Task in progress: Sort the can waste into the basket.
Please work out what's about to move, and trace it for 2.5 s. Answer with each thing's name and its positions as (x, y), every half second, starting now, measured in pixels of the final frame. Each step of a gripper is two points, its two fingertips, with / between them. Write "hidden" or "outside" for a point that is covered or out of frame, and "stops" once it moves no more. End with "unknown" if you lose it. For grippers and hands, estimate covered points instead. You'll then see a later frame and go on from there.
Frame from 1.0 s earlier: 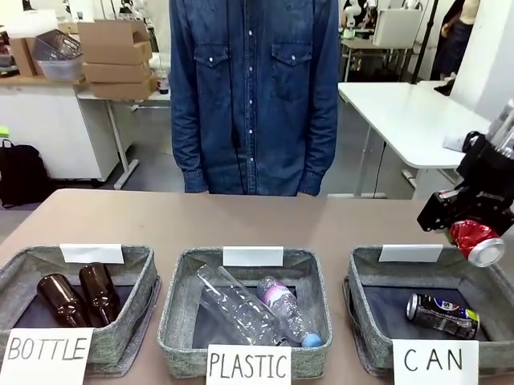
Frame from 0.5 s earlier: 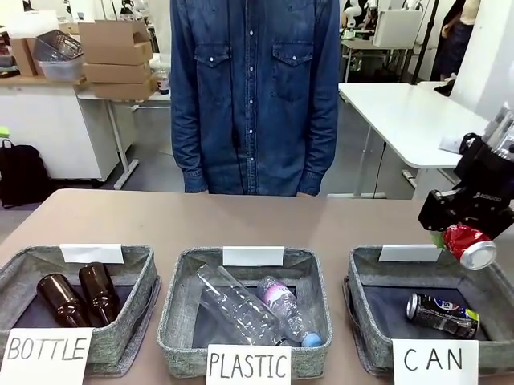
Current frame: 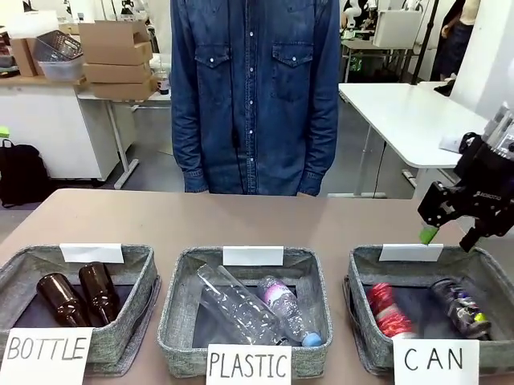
crushed red can: (390, 313) (417, 312) stops
robot's right gripper: (464, 250)/(425, 241) (469, 248)/(421, 236) (430, 193)/(410, 160) (416, 168)/(415, 122) (419, 174)/(413, 130) (420, 174)/(414, 130)

